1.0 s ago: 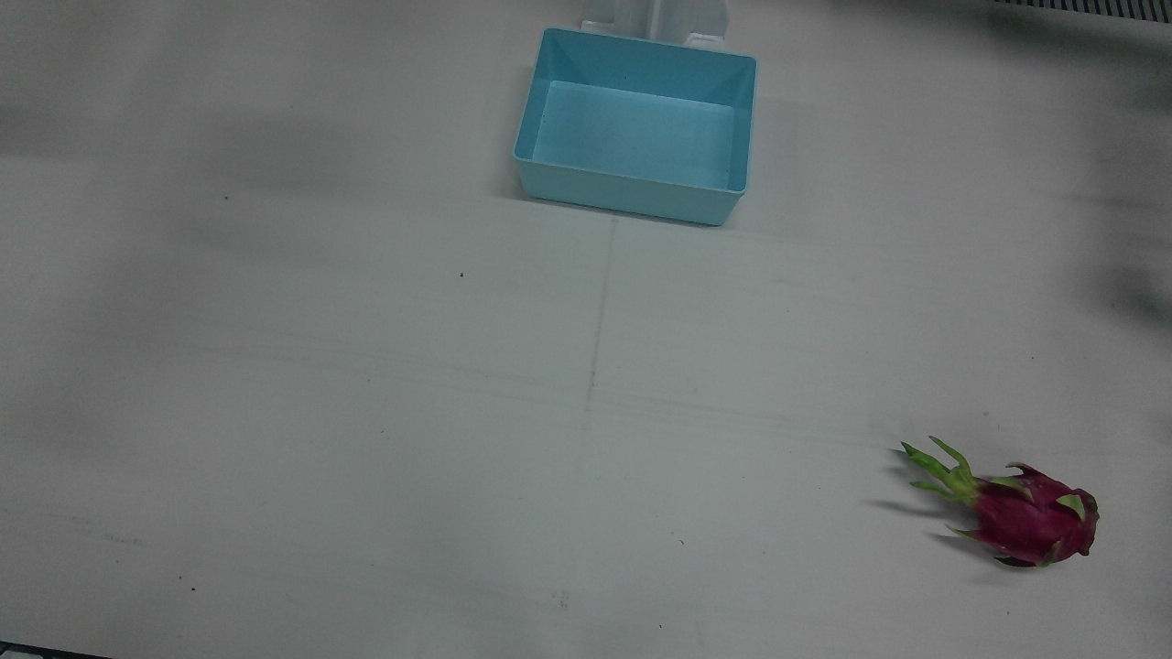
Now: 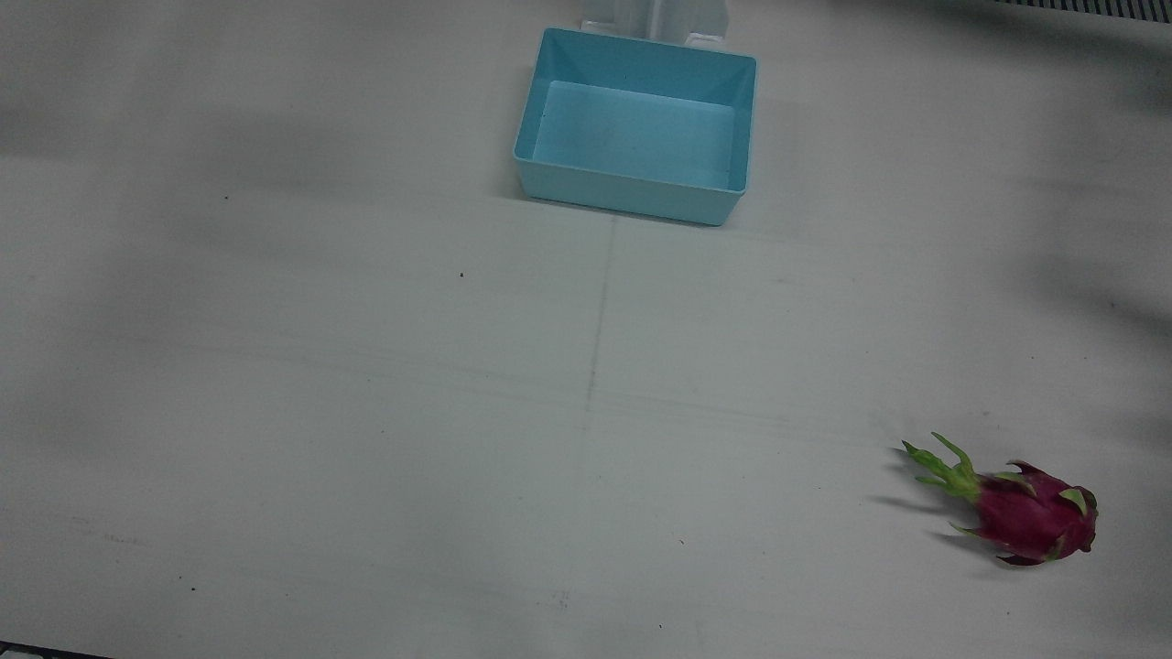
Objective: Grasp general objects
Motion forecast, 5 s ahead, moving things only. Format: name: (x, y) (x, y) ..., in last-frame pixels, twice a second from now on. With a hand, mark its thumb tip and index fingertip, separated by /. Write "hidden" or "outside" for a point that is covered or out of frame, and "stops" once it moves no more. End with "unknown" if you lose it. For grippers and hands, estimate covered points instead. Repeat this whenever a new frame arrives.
white robot hand: outside outside outside (985, 588)/(1035, 628) (983, 582)/(1027, 622) (980, 575)/(1019, 615) (974, 562)/(1007, 605) (965, 546)/(995, 594) (957, 531)/(982, 583) (964, 521)/(986, 568) (981, 510)/(998, 549)

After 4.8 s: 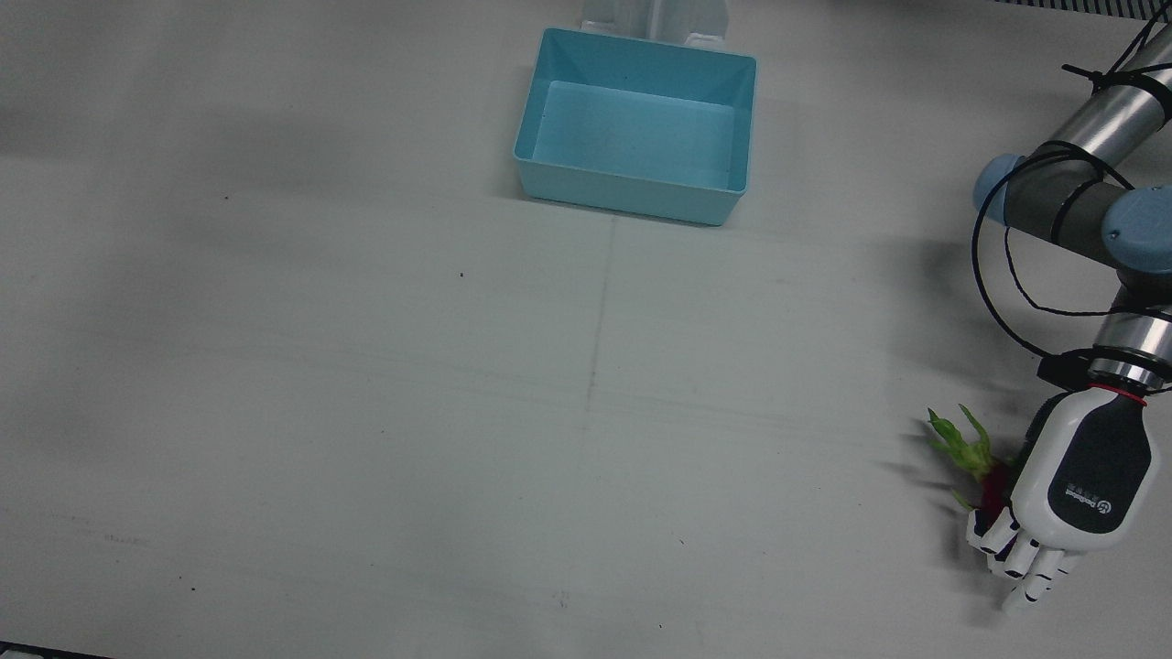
dragon fruit: (1024, 498) (1037, 501) (1020, 473) (960, 412) (884, 330) (851, 226) (817, 123) (734, 70) (673, 91) (626, 117) (588, 115)
white robot hand: (972, 516)/(993, 558) (992, 502)/(1005, 537) (976, 471)/(988, 509) (926, 399)/(924, 437) (865, 300)/(845, 337) (838, 197)/(810, 231) (809, 94)/(773, 127) (728, 35)/(691, 66) (678, 8)/(632, 26) (705, 65)/(656, 86) (753, 141)/(709, 174)

